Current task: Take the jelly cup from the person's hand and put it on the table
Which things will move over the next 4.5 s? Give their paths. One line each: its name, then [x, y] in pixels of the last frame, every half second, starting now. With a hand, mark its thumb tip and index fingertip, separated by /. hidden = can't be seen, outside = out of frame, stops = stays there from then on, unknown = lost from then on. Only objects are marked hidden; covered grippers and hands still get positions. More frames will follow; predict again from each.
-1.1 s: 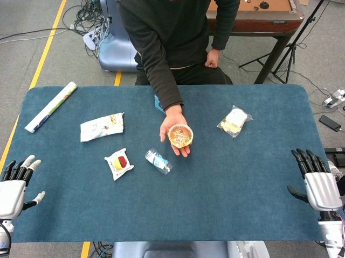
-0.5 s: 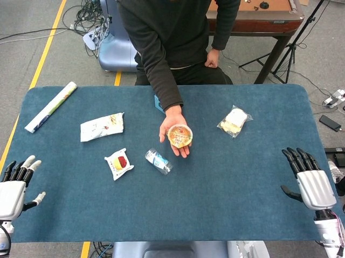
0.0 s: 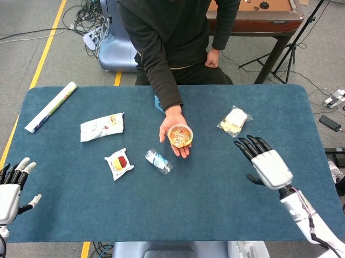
orange jelly cup: [181, 136] [181, 136] [180, 136] [180, 136] [181, 132] [215, 137] [221, 145] [218, 151] stops
left robot hand: [40, 196]/[35, 163] [39, 197]/[33, 164] [36, 198]/[29, 166] [32, 199]/[24, 167] [31, 199]/[24, 167] [33, 199]/[26, 167] [38, 200]/[32, 168] [38, 200]/[32, 168] [39, 199]/[33, 167] [40, 197]/[34, 165]
right robot hand: [247, 176]/[234, 142] [209, 160]/[191, 130] [188, 151]/[168, 123] [181, 150]/[163, 124] [180, 144]/[168, 125] [212, 148]/[202, 128] [218, 155]/[209, 138] [216, 160]/[205, 140] [230, 158]/[219, 133] [251, 155]/[242, 130]

